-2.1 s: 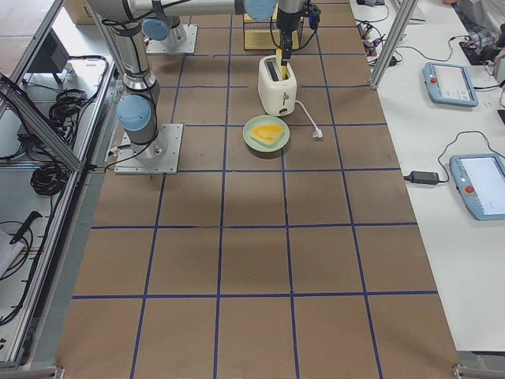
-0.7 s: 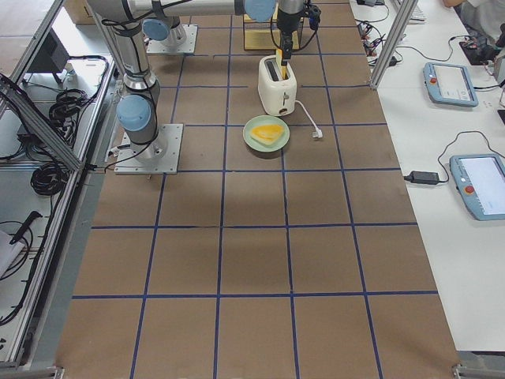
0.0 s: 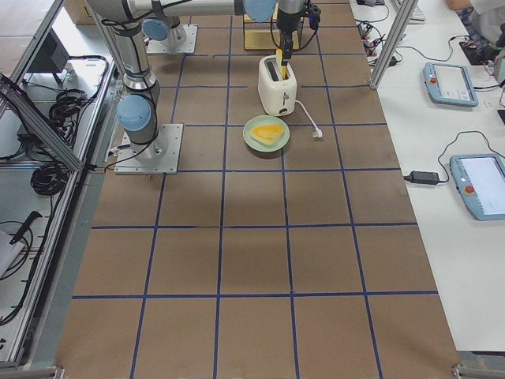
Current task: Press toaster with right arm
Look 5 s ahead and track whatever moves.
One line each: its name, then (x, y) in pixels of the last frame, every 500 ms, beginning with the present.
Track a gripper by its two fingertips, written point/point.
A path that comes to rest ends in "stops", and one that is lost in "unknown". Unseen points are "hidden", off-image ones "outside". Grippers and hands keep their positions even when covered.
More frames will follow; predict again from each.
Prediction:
black robot gripper: (283, 66)/(285, 65) (284, 66)/(285, 65) (287, 66)/(289, 65) (292, 66)/(294, 65) (295, 72)/(296, 71) (297, 82)/(298, 81) (292, 89)/(294, 89) (287, 96)/(290, 96) (287, 100)/(289, 100) (287, 104)/(289, 104) (286, 106)/(288, 106)

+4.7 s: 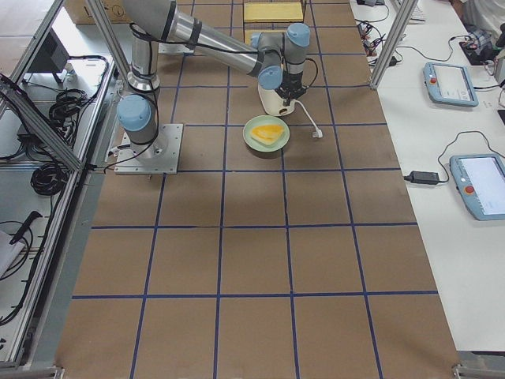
black robot gripper: (286, 105)/(289, 105) (286, 107)/(288, 107) (285, 108)/(287, 108) (287, 97)/(290, 97) (289, 87)/(292, 87) (288, 77)/(290, 76) (283, 67)/(285, 66) stops

